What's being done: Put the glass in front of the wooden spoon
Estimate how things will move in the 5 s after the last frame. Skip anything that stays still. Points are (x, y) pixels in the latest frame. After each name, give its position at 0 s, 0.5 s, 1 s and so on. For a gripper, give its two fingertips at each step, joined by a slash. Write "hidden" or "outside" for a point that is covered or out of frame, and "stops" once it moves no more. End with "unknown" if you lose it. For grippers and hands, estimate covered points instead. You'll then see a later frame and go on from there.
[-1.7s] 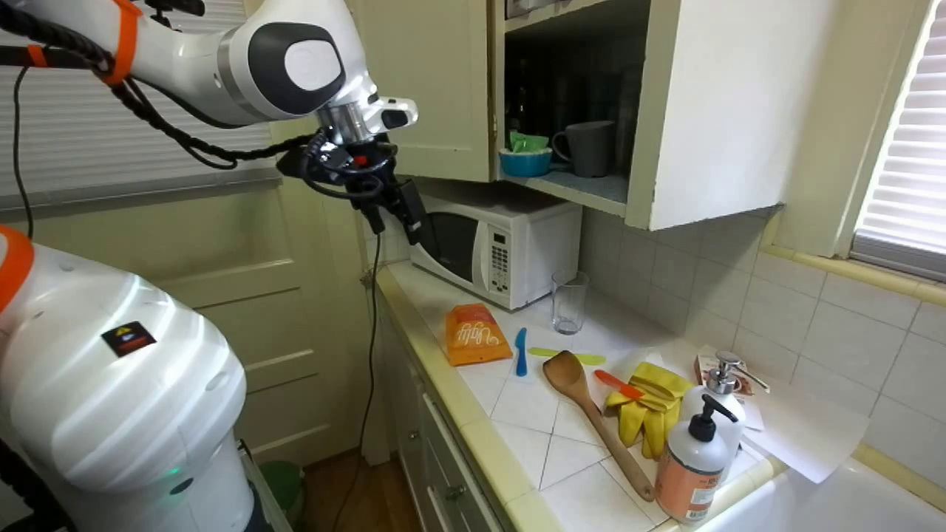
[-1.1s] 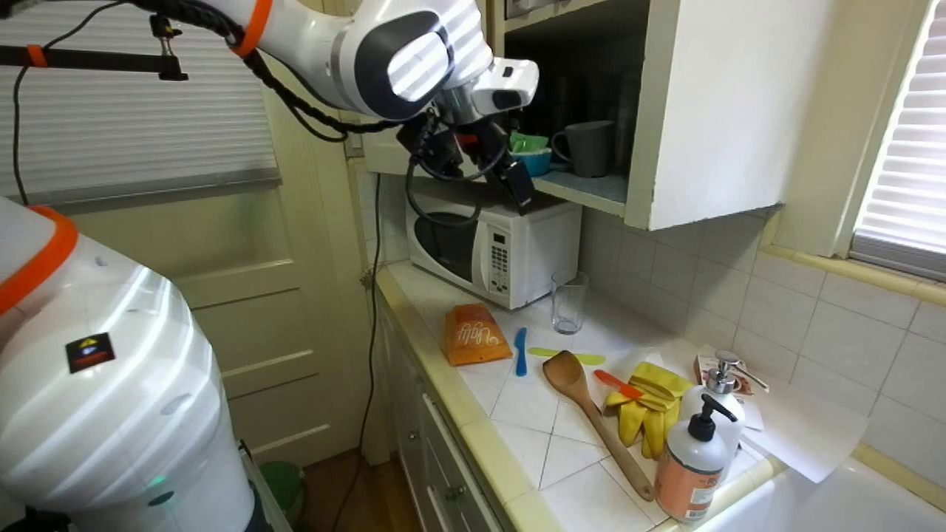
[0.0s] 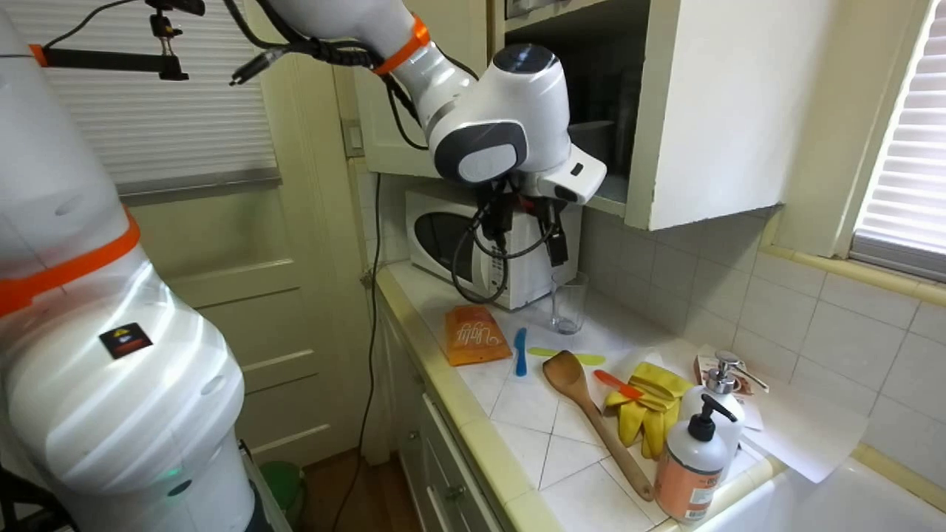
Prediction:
gripper: (557, 263)/(544, 227) (564, 286)/(560, 249) (571, 323)/(567, 288) (572, 317)/(568, 282) (563, 311)/(559, 277) (570, 316)/(565, 282) (576, 322)/(570, 288) (575, 324)/(570, 296) (574, 319)/(572, 307) (573, 317)/(573, 315) (548, 313)/(548, 310)

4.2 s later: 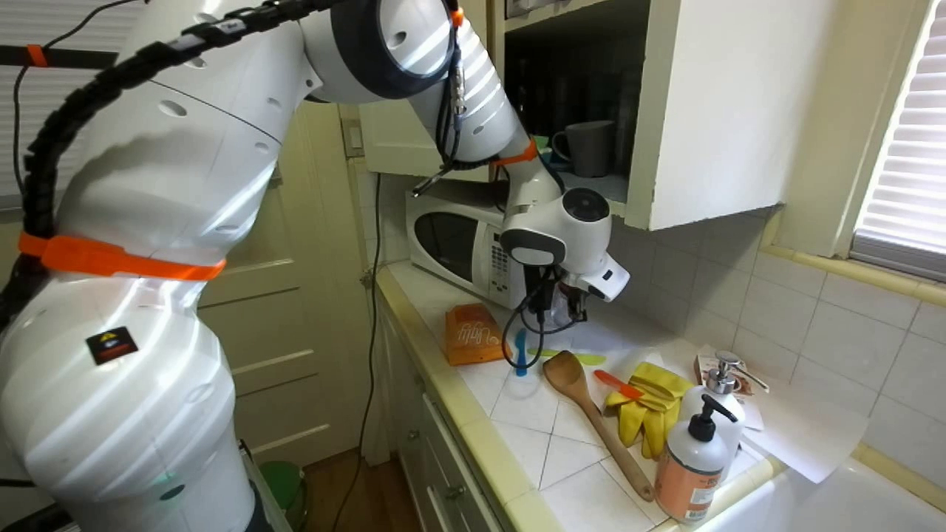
clear drinking glass: (566, 301) hidden hidden (517, 306) (517, 299) (494, 292) (454, 295) (455, 300) (460, 313) (470, 329) (485, 337)
gripper: (573, 316)/(573, 312) (570, 317)/(569, 314) (540, 309)/(539, 306) (539, 312)/(539, 309) (499, 327)/(499, 324) (504, 303)/(504, 299) (436, 320)/(437, 316) (442, 320)/(443, 316) (441, 341)/(443, 337) (450, 343)/(452, 340) (459, 352)/(463, 349)

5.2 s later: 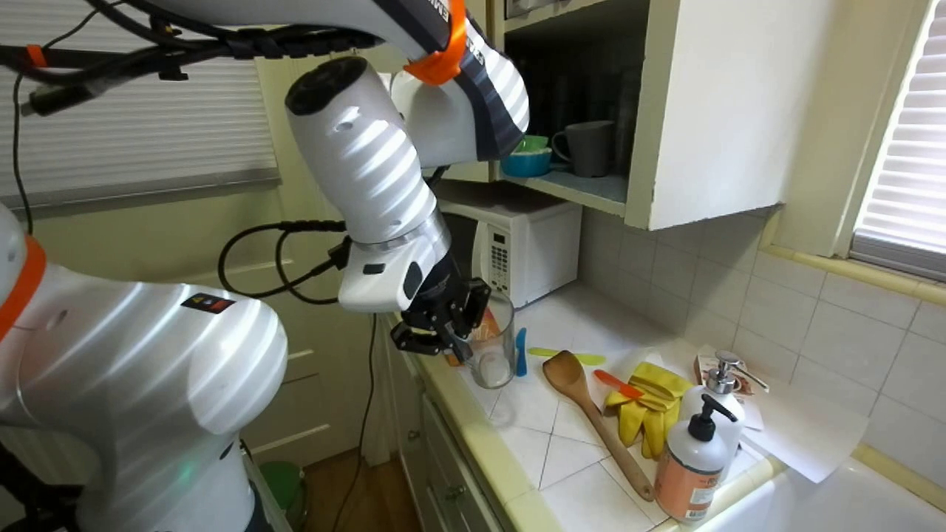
clear drinking glass: (491, 340) (504, 362) (528, 378) (567, 385) (581, 411) (596, 415) (591, 428) (589, 434) (595, 439) (601, 442) (605, 444)
gripper: (461, 357)/(466, 353) (473, 379)/(478, 376) (495, 394)/(501, 391) (533, 396)/(539, 393) (547, 420)/(552, 418) (565, 423)/(570, 421) (563, 431)/(568, 428) (561, 438)/(565, 436) (570, 444)/(574, 442) (575, 447)/(579, 444) (579, 449)/(583, 447)

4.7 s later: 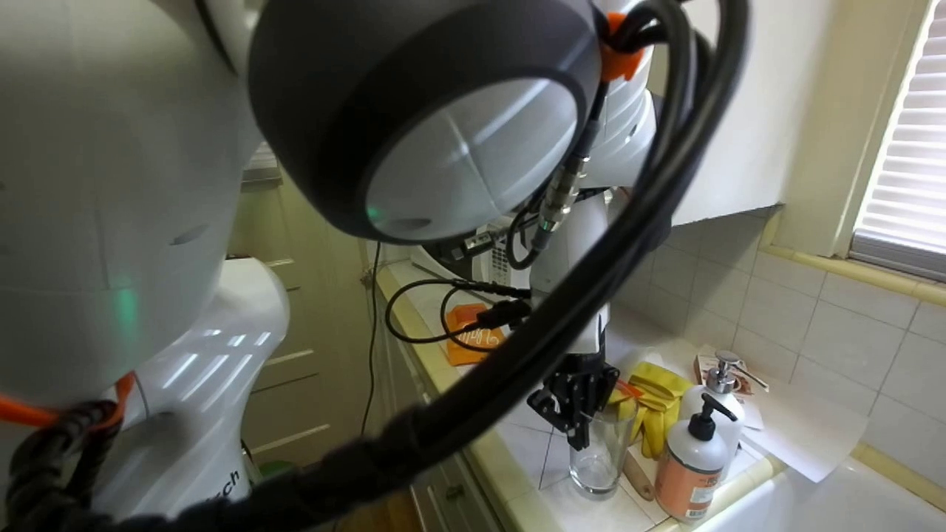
clear drinking glass: (603, 443) (606, 444) (610, 444) (612, 443) (610, 437) (609, 437) (609, 437) (590, 424) (571, 411) stops
gripper: (576, 448)/(580, 445) (581, 450)/(585, 448) (586, 453)/(590, 450) (585, 448)/(589, 446) (581, 445)/(585, 442) (578, 448)/(590, 441) (563, 452)/(604, 429) (525, 429)/(573, 402) (502, 405)/(549, 378) (505, 386)/(552, 354) (433, 386)/(482, 352)

